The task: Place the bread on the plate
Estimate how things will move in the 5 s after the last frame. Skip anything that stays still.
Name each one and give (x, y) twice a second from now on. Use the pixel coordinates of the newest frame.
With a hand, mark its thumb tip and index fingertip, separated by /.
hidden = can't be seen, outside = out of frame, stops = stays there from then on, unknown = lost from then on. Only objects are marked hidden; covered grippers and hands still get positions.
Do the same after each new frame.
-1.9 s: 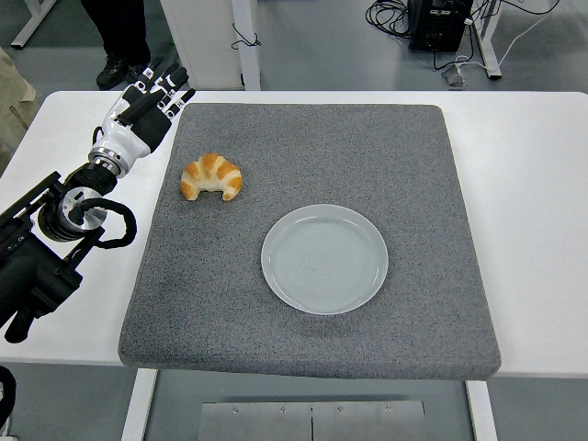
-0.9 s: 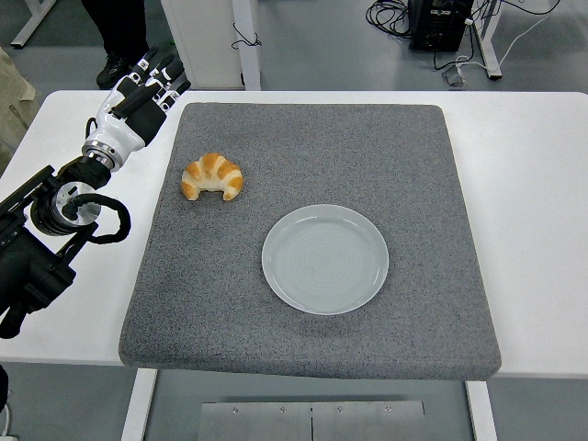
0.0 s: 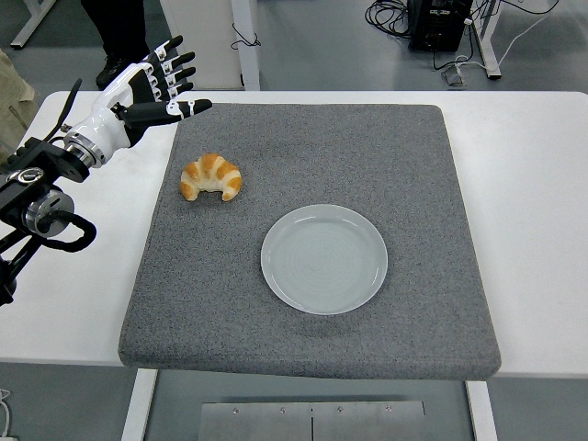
croissant: (211, 175) (211, 175) (211, 175) (211, 175) (211, 175) (211, 175) (212, 174) (220, 151) (202, 76) (223, 21) (310, 35)
white and black robot hand: (210, 104)/(181, 39) (214, 156)/(207, 75) (204, 189)/(214, 107) (201, 196)/(215, 118) (215, 198)/(228, 123) (225, 198)/(234, 126) (223, 193)/(234, 153) (230, 169)/(242, 138) (211, 96)/(227, 63) (229, 45)/(254, 7) (310, 62)/(345, 25)

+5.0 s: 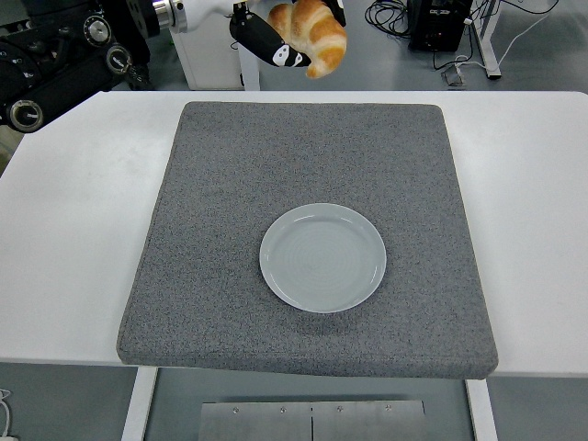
croissant: (310, 35) (363, 82) (369, 144) (354, 198) (341, 232) (329, 243) (325, 250) (322, 254) (324, 247) stops
white and black robot hand: (310, 62)/(345, 25) (359, 108)/(402, 76) (364, 168)/(408, 146) (349, 216)/(389, 202) (336, 247)/(373, 234) (324, 257)/(358, 244) (321, 264)/(354, 249) (318, 267)/(352, 252) (320, 263)/(366, 223) (329, 219)/(384, 154) (319, 136)/(345, 70)

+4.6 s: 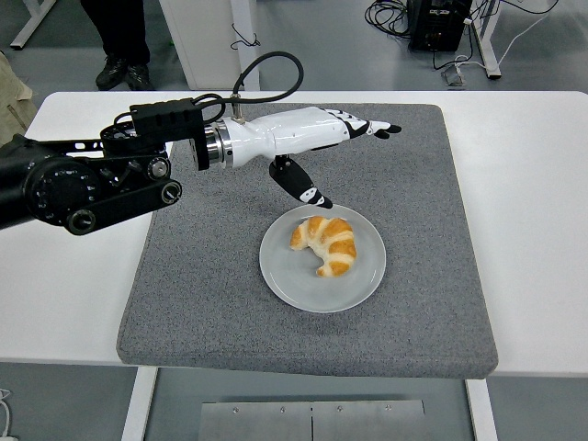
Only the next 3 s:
white and black robot hand: (332, 206)/(389, 136) (315, 115)/(332, 50) (296, 44)/(275, 0) (267, 20)/(226, 0) (248, 39)/(207, 5) (234, 70)/(199, 41) (227, 59)/(194, 31)

